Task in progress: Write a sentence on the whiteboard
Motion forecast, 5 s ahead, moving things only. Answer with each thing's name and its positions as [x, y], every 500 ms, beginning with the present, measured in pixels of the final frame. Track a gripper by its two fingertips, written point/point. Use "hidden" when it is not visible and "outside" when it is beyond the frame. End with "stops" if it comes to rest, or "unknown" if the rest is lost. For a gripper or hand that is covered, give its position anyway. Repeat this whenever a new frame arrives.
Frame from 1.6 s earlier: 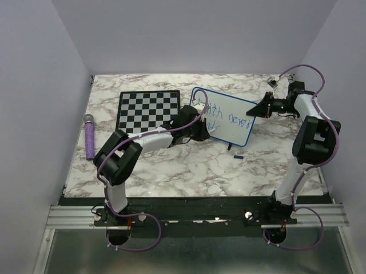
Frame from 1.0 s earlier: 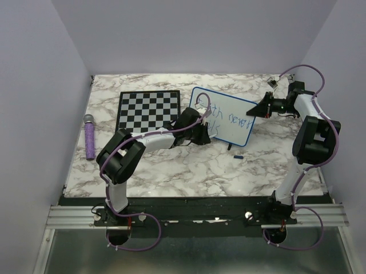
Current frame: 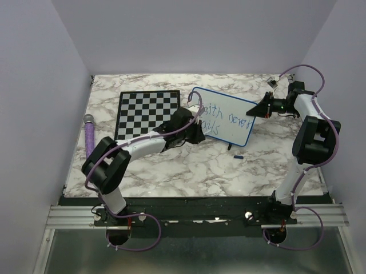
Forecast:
white marker pen: [202, 134] [187, 132] [173, 130] [171, 134] [171, 136] [171, 136] [171, 136] [171, 135] [172, 135] [173, 138] [174, 140]
robot's left gripper: [204, 137]/[205, 138] [181, 127]/[181, 127] [174, 133]/[175, 133] [173, 138]/[174, 138] [173, 139]/[173, 139] [173, 138]/[174, 139] [173, 138]/[174, 138] [173, 138]/[173, 138] [174, 138]/[174, 139] [176, 143]/[176, 143] [177, 143]/[178, 143]
robot's right gripper: [246, 113]/[247, 113] [247, 112]/[247, 112] [248, 111]/[248, 111] [247, 114]/[247, 114] [248, 116]/[248, 116] [249, 121]/[249, 119] [248, 122]/[250, 118] [253, 120]/[257, 114] [263, 130]/[271, 122] [258, 157]/[259, 140] [242, 167]/[241, 154]

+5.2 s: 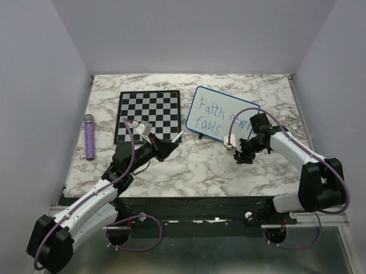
white marker pen: [174, 140] [174, 140] [173, 139] [180, 140] [191, 137] [194, 134] [202, 142] [208, 148] [209, 148] [210, 148] [212, 148]
blue marker cap: hidden hidden hidden hidden [221, 124] [225, 128] [225, 136] [225, 143] [225, 144] [224, 145] hidden
robot's left gripper: [177, 143]/[177, 143] [175, 142]/[176, 142] [175, 142]/[175, 142] [183, 146]/[183, 146] [195, 135]/[195, 136] [193, 144]/[194, 145] [203, 153]/[204, 153] [208, 153]/[208, 153] [208, 152]/[209, 153] [208, 152]/[209, 152] [211, 151]/[212, 151]
robot's right gripper: [238, 162]/[236, 151] [239, 159]/[239, 150] [237, 159]/[237, 155] [233, 154]/[233, 154] [215, 118]/[215, 118] [229, 129]/[229, 129] [227, 139]/[227, 139] [225, 142]/[225, 142] [224, 143]/[224, 143] stops

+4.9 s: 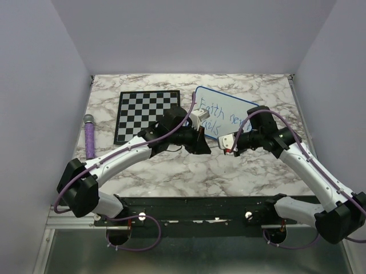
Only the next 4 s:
white marker pen: [212, 147] [214, 153] [217, 158] [211, 171] [212, 179] stops
robot's left gripper: [211, 151]/[211, 151] [216, 153]/[216, 153] [218, 163]/[219, 163] [212, 163]/[216, 166] [191, 156]/[199, 160] [149, 122]/[167, 124] [134, 119]/[154, 123] [131, 123]/[151, 127] [131, 123]/[151, 127]
robot's right gripper: [221, 144]/[221, 144] [223, 147]/[223, 147] [224, 157]/[224, 157] [215, 154]/[215, 154] [224, 154]/[224, 150] [235, 143]/[241, 127] [263, 109]/[285, 104] [271, 106]/[293, 105] [272, 107]/[295, 107]

